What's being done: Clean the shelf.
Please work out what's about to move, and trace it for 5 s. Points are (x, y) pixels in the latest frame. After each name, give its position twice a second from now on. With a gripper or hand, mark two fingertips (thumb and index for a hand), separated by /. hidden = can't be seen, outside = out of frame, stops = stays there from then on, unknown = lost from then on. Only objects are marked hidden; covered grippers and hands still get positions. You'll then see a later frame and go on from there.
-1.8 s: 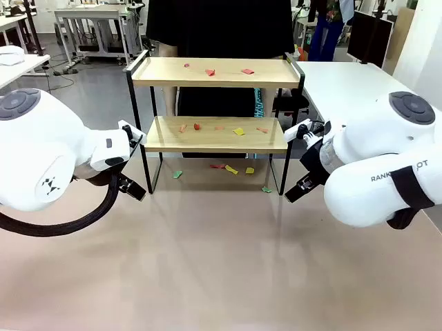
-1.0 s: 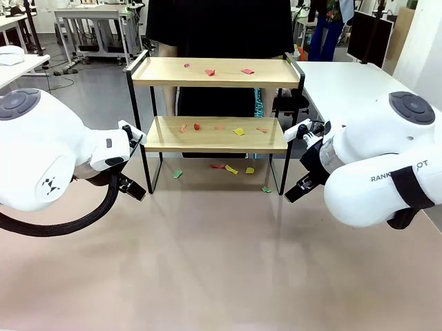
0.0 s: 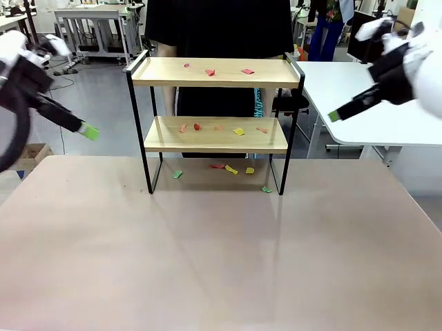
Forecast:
turquoise microfiber duster: (258, 105) (259, 105) (259, 105) (259, 105) (259, 105) (260, 105) (260, 105) (260, 105) (260, 105) (261, 105) (266, 100)
robot's left gripper: (99, 137)/(86, 126) (49, 137)/(55, 121) (48, 142)/(54, 125) (47, 133)/(53, 119) (43, 133)/(53, 119) (48, 135)/(58, 119) (58, 137)/(67, 121) (57, 133)/(67, 117) (51, 128)/(62, 111) stops
robot's right gripper: (353, 105)/(328, 117) (401, 121)/(389, 136) (402, 123)/(392, 138) (404, 122)/(394, 136) (411, 121)/(408, 136) (411, 119)/(411, 132) (418, 117)/(417, 129) (419, 108)/(419, 121) (421, 103)/(421, 118) stops

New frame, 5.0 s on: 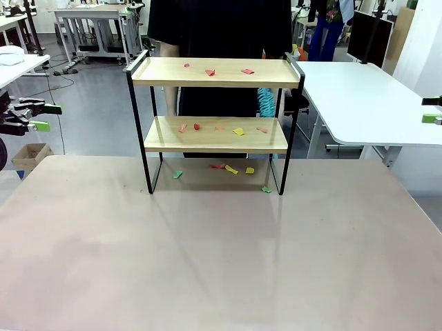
turquoise microfiber duster: (266, 100) (297, 88) (323, 78) (324, 78) (326, 81) (329, 83) stops
human hand: outside outside (345, 87)/(329, 104) (346, 87)/(330, 105) (349, 90)/(331, 108) (351, 94)/(332, 111) (352, 94)/(334, 112) stops
robot's right gripper: (421, 104)/(421, 118) (421, 104)/(421, 118) (421, 104)/(421, 118) (421, 104)/(421, 118) (422, 99)/(422, 113) (431, 39)/(426, 49) (410, 31)/(389, 32) (399, 56)/(371, 56) (398, 57)/(370, 58) (395, 94)/(366, 99) (375, 103)/(349, 107)

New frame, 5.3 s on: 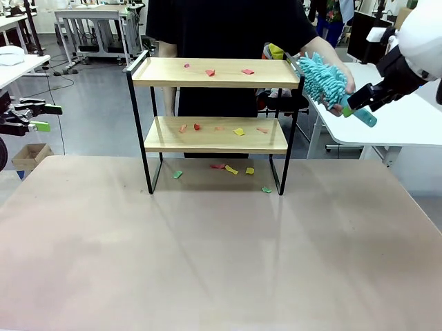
turquoise microfiber duster: (331, 85) (332, 85) (334, 85) (332, 87) (333, 88) (332, 91) (335, 92) (357, 98) (389, 139) (389, 194) (377, 217)
human hand: (352, 95)/(335, 114) (352, 95)/(336, 114) (353, 94)/(337, 114) (357, 83)/(351, 101) (327, 56)/(326, 69) (263, 42)/(251, 56) outside outside outside outside outside
robot's right gripper: (369, 110)/(344, 114) (355, 117)/(351, 118) (360, 112)/(352, 113) (360, 113)/(357, 113) (360, 112)/(357, 113) (360, 114)/(356, 114) (360, 114)/(356, 114) (394, 110)/(390, 112) outside outside outside

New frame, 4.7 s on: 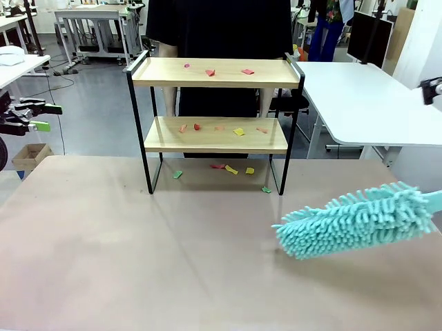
turquoise microfiber duster: (382, 216) (374, 217) (367, 218) (367, 218) (367, 218) (367, 218) (367, 218) (316, 209) (267, 201) (240, 198) (229, 204)
human hand: outside outside (215, 123)/(209, 134) (200, 147)/(203, 159) (200, 161)/(204, 166) (200, 161)/(204, 167) (200, 161)/(204, 167) (200, 161)/(204, 166) (207, 146)/(210, 154) (218, 124)/(220, 136) outside
robot's right gripper: outside outside outside outside outside outside outside (399, 204)/(399, 206) (315, 211)/(311, 213) (282, 215)/(277, 217) (270, 222)/(265, 224)

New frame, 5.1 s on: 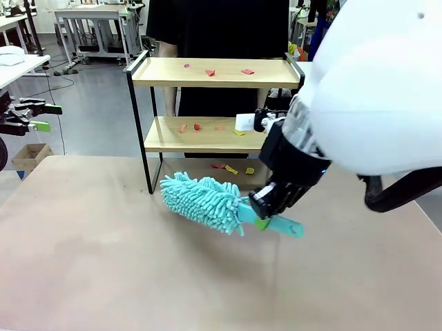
turquoise microfiber duster: (224, 206) (202, 198) (193, 190) (186, 182) (182, 178) (178, 175) (172, 174) (165, 177) (165, 178) (169, 178) (184, 180)
robot's right gripper: (263, 224)/(258, 226) (230, 222)/(225, 223) (208, 217)/(203, 217) (194, 206)/(189, 205) (196, 209)/(191, 209) (189, 197)/(185, 196) (173, 192)/(168, 191) (158, 202)/(154, 201) (158, 201)/(154, 200) (160, 203)/(156, 201) (179, 207)/(175, 206)

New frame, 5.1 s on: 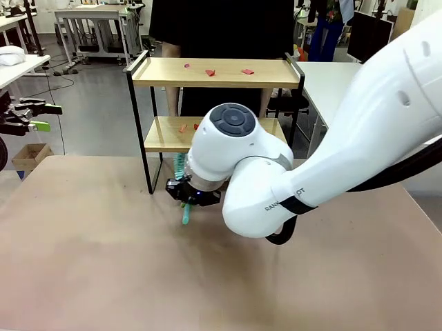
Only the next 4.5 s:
turquoise microfiber duster: (186, 180) (211, 180) (240, 181) (253, 182) (266, 182) (277, 182) (278, 179) (266, 180) (251, 182) (236, 183)
robot's right gripper: (184, 207)/(180, 206) (209, 207)/(205, 205) (240, 209)/(236, 208) (272, 211)/(267, 210) (279, 208)/(274, 208) (280, 209)/(275, 208) (284, 202)/(279, 201) (279, 195)/(274, 196) (267, 189)/(262, 190) (278, 192)/(275, 194)

